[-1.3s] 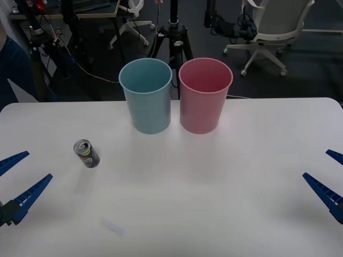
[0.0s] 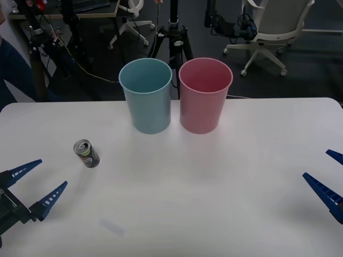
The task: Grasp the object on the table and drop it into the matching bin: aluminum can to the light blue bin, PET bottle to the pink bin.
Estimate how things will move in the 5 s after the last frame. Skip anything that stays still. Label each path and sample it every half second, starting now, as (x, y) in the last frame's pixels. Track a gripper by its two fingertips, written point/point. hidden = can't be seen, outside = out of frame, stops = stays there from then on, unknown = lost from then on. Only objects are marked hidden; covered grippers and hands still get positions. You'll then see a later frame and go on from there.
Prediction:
dark aluminum can: (87, 154) (87, 154) (87, 154) (86, 153) (85, 152) (84, 153) (76, 153) (70, 148) (65, 137) (60, 120) (78, 82)
robot's left gripper: (63, 183)/(39, 163) (72, 175)/(49, 157) (87, 162)/(63, 147) (97, 156)/(73, 142) (98, 151)/(77, 140) (89, 146)/(86, 145) (83, 145)/(82, 144) (77, 140)/(75, 139) (74, 129)/(73, 127) (69, 112)/(68, 111) (82, 76)/(81, 75)

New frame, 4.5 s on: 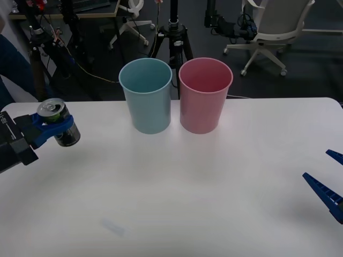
dark aluminum can: (59, 122) (76, 85) (94, 47) (115, 36) (139, 42) hidden hidden hidden hidden hidden hidden
robot's left gripper: (70, 113)/(69, 112) (81, 80)/(80, 79) (101, 26)/(100, 25) (128, 21)/(126, 20) (153, 32)/(151, 32) (157, 39)/(153, 37) (165, 42)/(142, 29) (164, 42)/(140, 28) (139, 49)/(117, 32) (99, 67)/(78, 48) (70, 103)/(48, 85)

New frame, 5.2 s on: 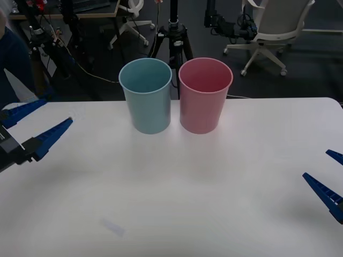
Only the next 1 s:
robot's left gripper: (68, 120)/(44, 102) (57, 161)/(32, 139) (46, 186)/(22, 161)

